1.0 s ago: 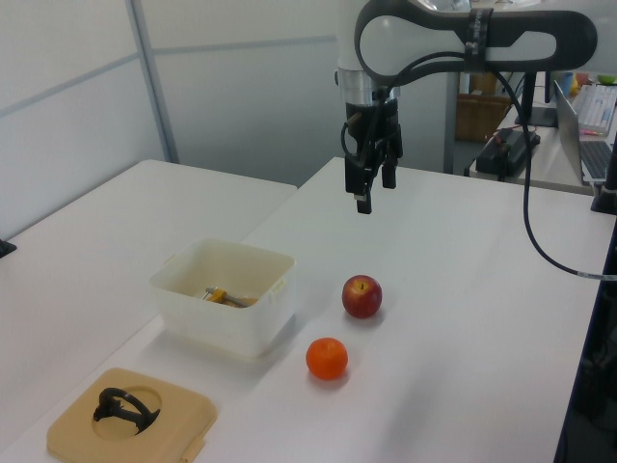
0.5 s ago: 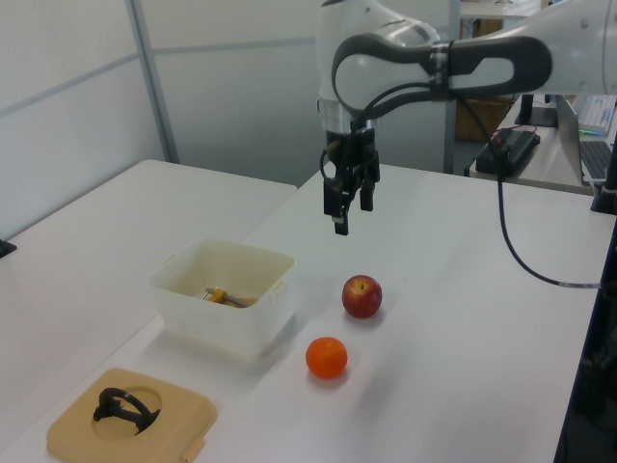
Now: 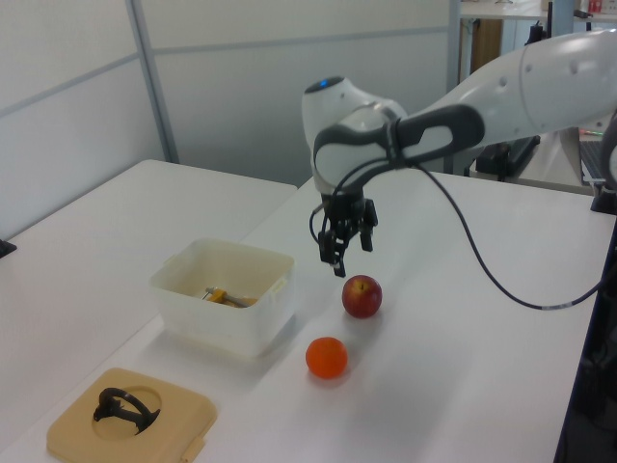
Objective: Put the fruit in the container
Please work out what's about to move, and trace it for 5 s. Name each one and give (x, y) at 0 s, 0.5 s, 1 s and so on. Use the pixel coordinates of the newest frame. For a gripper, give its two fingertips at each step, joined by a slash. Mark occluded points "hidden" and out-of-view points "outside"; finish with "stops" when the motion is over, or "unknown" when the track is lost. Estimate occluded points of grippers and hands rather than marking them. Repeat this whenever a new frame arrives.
red apple: (362, 296) (362, 296) (351, 277) (320, 236) (270, 251) (235, 287) (228, 298) stops
orange: (327, 358) (327, 358) (327, 358) (327, 358) (327, 358) (327, 358) (327, 358) (327, 358) (323, 353) (299, 319) (251, 248)
gripper: (366, 251)/(341, 275) (379, 270)/(355, 296) (378, 283)/(356, 306) (349, 220)/(325, 241) (268, 218)/(240, 236) (276, 233)/(242, 253) (307, 295)/(286, 328) (338, 330)/(325, 367) (333, 341)/(322, 373) (309, 303)/(296, 332) (265, 222)/(241, 243)

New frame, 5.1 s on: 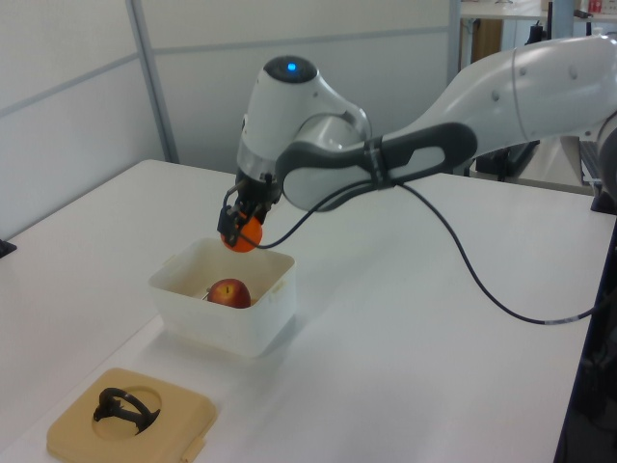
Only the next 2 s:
orange: (241, 232) (265, 281) (270, 291) stops
gripper: (257, 223)/(232, 242) (263, 230)/(231, 253) (319, 222)/(285, 247) (359, 207)/(324, 233) (375, 216)/(351, 245)

